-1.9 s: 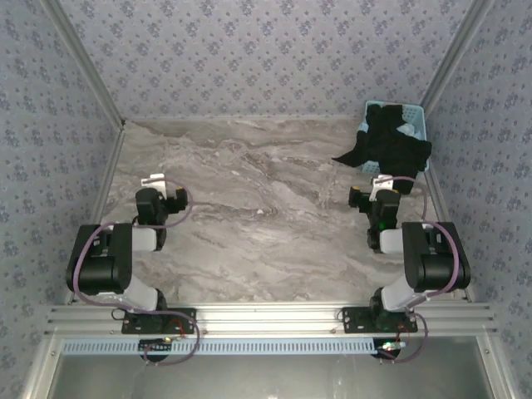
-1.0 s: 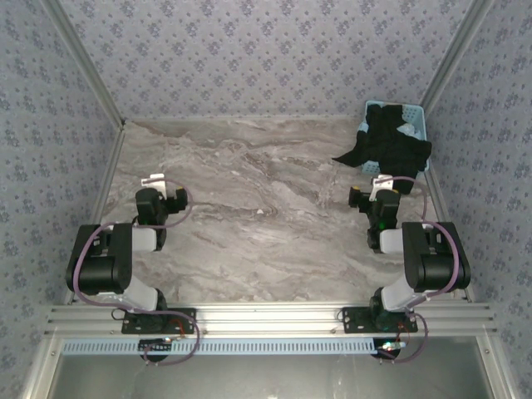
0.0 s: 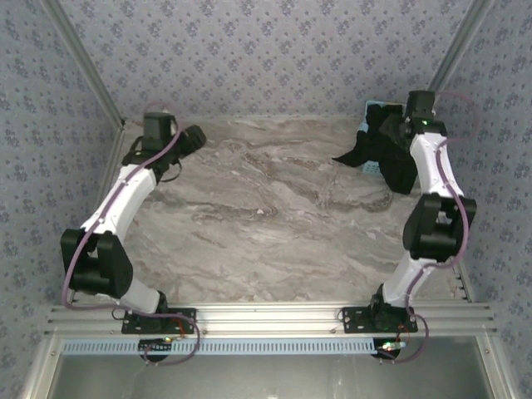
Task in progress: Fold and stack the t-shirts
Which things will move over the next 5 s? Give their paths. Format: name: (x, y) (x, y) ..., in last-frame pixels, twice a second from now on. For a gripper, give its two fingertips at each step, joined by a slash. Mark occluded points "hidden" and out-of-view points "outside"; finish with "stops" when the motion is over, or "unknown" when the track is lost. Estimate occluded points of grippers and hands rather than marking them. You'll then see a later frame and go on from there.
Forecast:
black t-shirt with floral print: (387, 147) (387, 145) (386, 137) (355, 123) (275, 179) (258, 189) (253, 190) (248, 190) (236, 191) stops
robot's left gripper: (178, 146)/(198, 133) (210, 156)/(226, 148) (214, 156)/(224, 151) (203, 155)/(213, 149) (182, 158)/(195, 150) (221, 216)/(240, 208) (234, 214)/(234, 214) (191, 189)/(192, 188) (162, 188)/(170, 180) (196, 234)/(210, 226) (254, 179)/(255, 179)
robot's right gripper: (411, 129)/(427, 146) (397, 147)/(409, 159) (408, 133)/(409, 134) (374, 60)/(375, 60) (246, 136)/(263, 142) (328, 152)/(344, 163) (326, 180)/(341, 188) (310, 179)/(324, 185) (318, 183)/(321, 184) (292, 187)/(304, 190) (320, 178)/(329, 182)

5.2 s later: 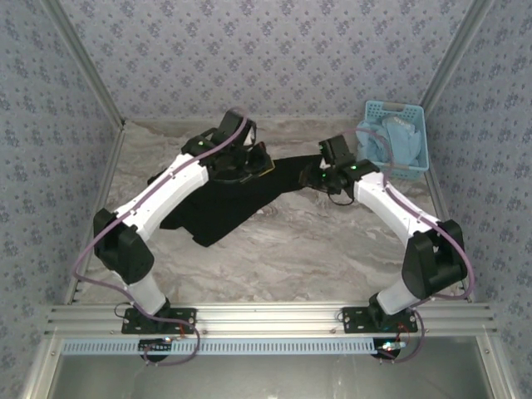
black t-shirt with floral print: (233, 191) (233, 191) (235, 189) (245, 186) (263, 189) (264, 182) (265, 172) (250, 127) (284, 173) (283, 211) (279, 211)
robot's left gripper: (270, 166)/(270, 165) (149, 212)/(157, 199) (146, 217)/(155, 202) (150, 205)/(164, 185) (185, 212)/(200, 195) (219, 199)/(234, 187) (201, 146)/(201, 145) (168, 95)/(169, 95) (203, 190)/(204, 189) (233, 196)/(234, 196) (234, 196)/(234, 196)
robot's right gripper: (322, 172)/(335, 178) (205, 215)/(229, 205) (214, 213)/(215, 212) (280, 128)/(281, 128) (355, 158)/(356, 158) (367, 162)/(368, 162) (369, 124)/(369, 125) (389, 71)/(390, 72) (411, 115)/(411, 116) (359, 156)/(371, 166) (313, 232)/(332, 233)

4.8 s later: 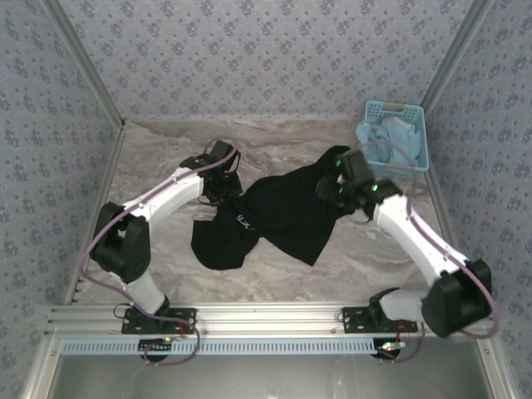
black t-shirt with floral print: (279, 211) (279, 211) (279, 211) (281, 209) (281, 209) (280, 206) (271, 197) (260, 181) (250, 154) (241, 114) (237, 105)
robot's left gripper: (233, 194)/(234, 194) (233, 198)/(233, 198) (234, 203)/(235, 202) (181, 224)/(195, 211) (193, 225)/(203, 213) (203, 221)/(203, 220) (155, 152)/(155, 152) (75, 131)/(75, 131) (118, 84)/(119, 83) (92, 34)/(93, 34) (86, 110)/(86, 110)
robot's right gripper: (342, 182)/(356, 190) (314, 249)/(333, 245) (320, 247)/(323, 247) (357, 236)/(357, 236) (358, 239)/(358, 239) (358, 236)/(359, 236) (376, 155)/(376, 156) (431, 132)/(432, 133) (386, 106)/(386, 106) (389, 54)/(389, 54) (395, 88)/(395, 89)

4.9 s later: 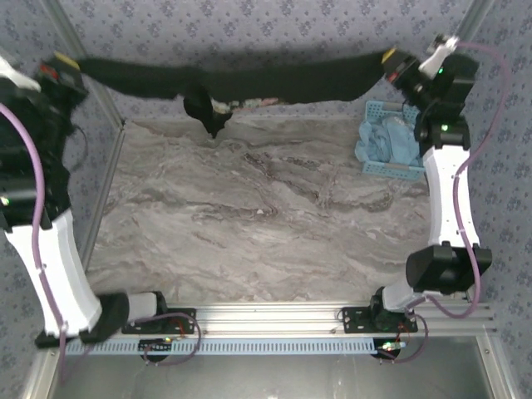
black t-shirt with floral print: (235, 86) (243, 157) (251, 188) (257, 192) (260, 195) (261, 196) (248, 199) (245, 193) (245, 186) (245, 181) (245, 181)
robot's left gripper: (63, 61)/(63, 61) (168, 240)/(169, 240) (187, 240)/(187, 240) (182, 253)/(183, 253) (175, 267)/(182, 260) (182, 207)/(186, 202) (177, 203)/(180, 198) (164, 203)/(169, 196) (188, 186)/(192, 181) (175, 188)/(184, 180) (186, 229)/(194, 226)
robot's right gripper: (411, 51)/(412, 52) (367, 209)/(368, 209) (384, 230)/(384, 231) (387, 250)/(387, 250) (394, 254)/(398, 258) (379, 219)/(389, 228) (344, 198)/(354, 204) (326, 182)/(334, 186) (333, 160)/(340, 165) (329, 148)/(339, 155) (321, 172)/(332, 179)

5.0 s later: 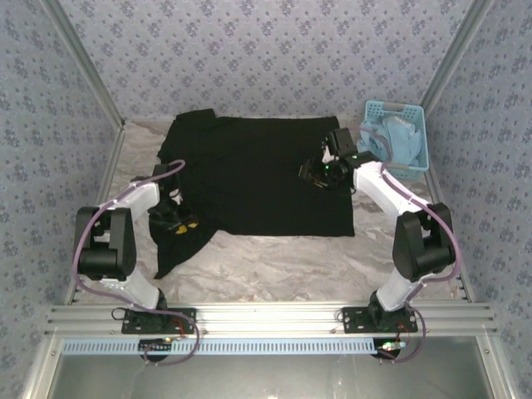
robot's left gripper: (186, 229)/(193, 225) (180, 225)/(191, 221) (187, 225)/(189, 224) (191, 227)/(191, 227) (217, 252)/(218, 252) (195, 262)/(207, 256) (162, 287)/(172, 273) (171, 277)/(171, 276) (155, 271)/(155, 270) (154, 273)/(155, 272) (154, 276)/(155, 275)
robot's right gripper: (320, 169)/(332, 176) (321, 173)/(332, 180) (319, 174)/(330, 181) (320, 175)/(330, 181) (328, 186)/(337, 192) (333, 196)/(343, 202) (321, 203)/(333, 209) (332, 204)/(342, 210) (367, 232)/(376, 242) (369, 234)/(372, 238) (372, 232)/(372, 232)

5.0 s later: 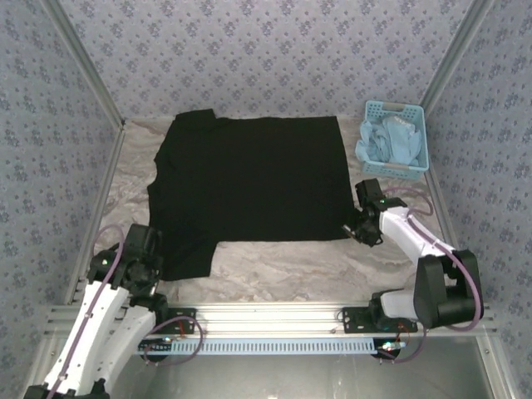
black t-shirt with floral print: (244, 186) (247, 192) (251, 186) (251, 180) (251, 174) (251, 171) (251, 171) (251, 171) (251, 176) (251, 187) (251, 196)
robot's left gripper: (154, 276)/(154, 275) (160, 251)/(160, 251) (171, 193)/(171, 193) (170, 165)/(171, 164) (166, 162)/(167, 162) (154, 153)/(154, 152) (159, 155)/(159, 155) (150, 181)/(158, 172) (165, 205)/(168, 200) (152, 245)/(153, 241) (177, 224)/(184, 212)
robot's right gripper: (372, 232)/(372, 233) (377, 246)/(377, 247) (375, 225)/(375, 225) (371, 200)/(372, 201) (369, 192)/(369, 192) (371, 189)/(371, 189) (369, 184)/(369, 185) (369, 182)/(378, 190) (355, 203)/(360, 206) (357, 228)/(365, 232) (330, 204)/(344, 212)

